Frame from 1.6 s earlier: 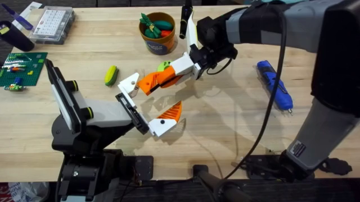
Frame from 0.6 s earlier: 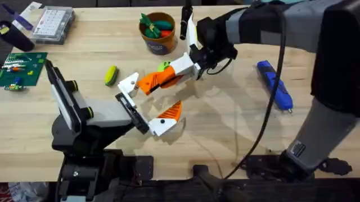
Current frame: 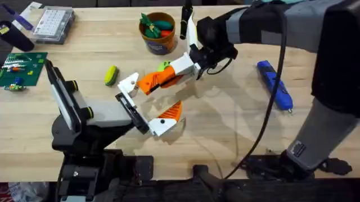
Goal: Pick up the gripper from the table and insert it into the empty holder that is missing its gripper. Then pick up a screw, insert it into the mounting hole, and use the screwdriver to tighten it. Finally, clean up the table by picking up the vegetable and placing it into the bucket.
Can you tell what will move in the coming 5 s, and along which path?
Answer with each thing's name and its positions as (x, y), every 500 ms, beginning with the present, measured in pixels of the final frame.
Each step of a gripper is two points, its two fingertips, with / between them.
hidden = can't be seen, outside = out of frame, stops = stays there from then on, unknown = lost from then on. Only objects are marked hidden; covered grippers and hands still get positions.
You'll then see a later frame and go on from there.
orange ribbed gripper finger: (150, 82) (149, 82) (148, 81) (145, 80) (143, 79) (142, 80) (142, 81) (145, 84) (148, 86) (150, 88) (150, 88)
robot's left gripper: (161, 79)/(181, 102) (161, 80)/(181, 103) (161, 79)/(181, 102) (158, 78)/(179, 100) (158, 77)/(179, 99) (160, 79)/(180, 102) (158, 78)/(179, 100) (158, 78)/(179, 100) (166, 84)/(184, 110) stops
robot's right gripper: (159, 83)/(159, 83) (159, 82)/(159, 82) (157, 82)/(157, 82) (152, 79)/(152, 79) (149, 80)/(149, 80) (146, 83)/(146, 83) (141, 83)/(141, 83) (141, 83)/(141, 83) (131, 90)/(138, 94) (135, 86)/(145, 94) (162, 80)/(167, 94)

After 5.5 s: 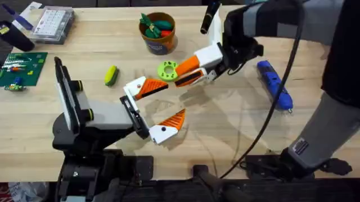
robot's right gripper: (179, 73)/(177, 84) (178, 81)/(180, 95) (179, 88)/(187, 94) (188, 67)/(197, 71) (183, 76)/(190, 86) (171, 80)/(177, 90) (165, 80)/(171, 90) (162, 85)/(165, 89) (162, 85)/(162, 85) (160, 83)/(160, 83) (155, 80)/(155, 80)

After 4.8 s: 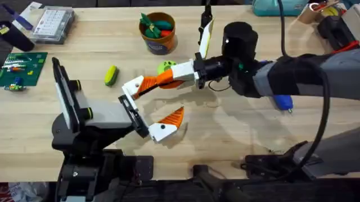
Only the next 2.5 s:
robot's left gripper: (165, 84)/(184, 109) (163, 82)/(182, 106) (161, 81)/(181, 104) (160, 80)/(180, 102) (166, 84)/(184, 109) (166, 85)/(184, 110)
robot's right gripper: (158, 83)/(158, 83) (155, 80)/(155, 80) (153, 79)/(153, 79) (151, 78)/(151, 78) (146, 82)/(150, 86) (152, 68)/(161, 82)

